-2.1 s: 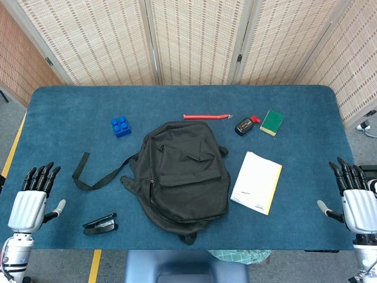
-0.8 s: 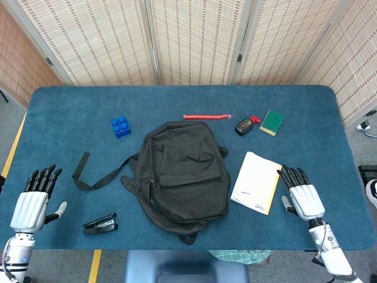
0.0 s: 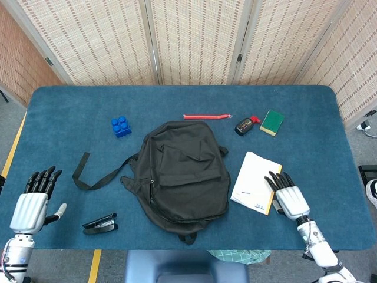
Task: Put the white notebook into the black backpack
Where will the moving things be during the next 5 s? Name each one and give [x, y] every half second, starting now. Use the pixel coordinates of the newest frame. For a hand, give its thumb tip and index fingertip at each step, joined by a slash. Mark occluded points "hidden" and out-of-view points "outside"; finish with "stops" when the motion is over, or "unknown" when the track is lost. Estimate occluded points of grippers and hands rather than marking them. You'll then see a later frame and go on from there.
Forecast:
white notebook: [256, 182] [256, 182] [255, 181] [249, 176] [244, 173] [245, 173] [246, 174] [248, 175] [256, 174] [269, 162] [275, 150]
left robot hand: [65, 204]/[61, 171] [66, 204]/[62, 170] [66, 204]/[62, 170] [66, 204]/[62, 170] [65, 204]/[61, 170] [65, 204]/[61, 171] [67, 204]/[63, 170] [68, 204]/[65, 171] [72, 202]/[70, 169] [91, 196]/[98, 163] [129, 206]/[148, 179]
right robot hand: [273, 201]/[265, 177] [273, 200]/[264, 178] [270, 197]/[260, 175] [263, 190]/[254, 168] [251, 187]/[240, 164] [251, 186]/[240, 163] [248, 189]/[243, 177] [250, 191]/[248, 186] [261, 190]/[260, 185] [277, 180]/[276, 175] [285, 172]/[284, 166]

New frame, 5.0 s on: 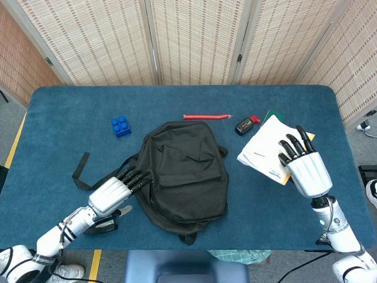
white notebook: [276, 150] [275, 153] [276, 153] [275, 154] [268, 159] [247, 178] [223, 207] [197, 215] [187, 200] [181, 187] [182, 182]
left robot hand: [131, 207]/[151, 180] [159, 216]/[182, 194] [167, 219]/[188, 198] [176, 210]/[185, 193] [179, 197]/[183, 184] [178, 174]/[177, 163] [176, 150]/[172, 141] [176, 141]/[171, 133] [174, 142]/[169, 134] stops
right robot hand: [285, 172]/[284, 165] [283, 173]/[282, 167] [284, 174]/[283, 168] [283, 174]/[282, 168] [278, 179]/[276, 173] [263, 196]/[260, 191] [242, 221]/[237, 217] [211, 221]/[206, 218] [196, 206]/[192, 203] [188, 194]/[183, 189] [185, 191]/[177, 180]

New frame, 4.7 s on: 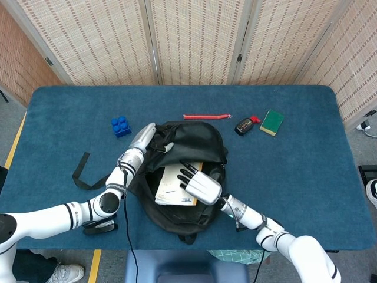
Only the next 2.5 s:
white notebook: [180, 183] [183, 182] [186, 181] [188, 184] [188, 185] hidden
left robot hand: [173, 143]/[167, 136] [171, 143]/[166, 135] [170, 143]/[165, 135] [171, 145]/[166, 135] [169, 159]/[166, 141] [137, 163]/[139, 136]
right robot hand: [185, 191]/[180, 185] [186, 191]/[176, 178] [187, 192]/[173, 173] [198, 199]/[182, 179] [238, 210]/[216, 185] [266, 207]/[251, 174]

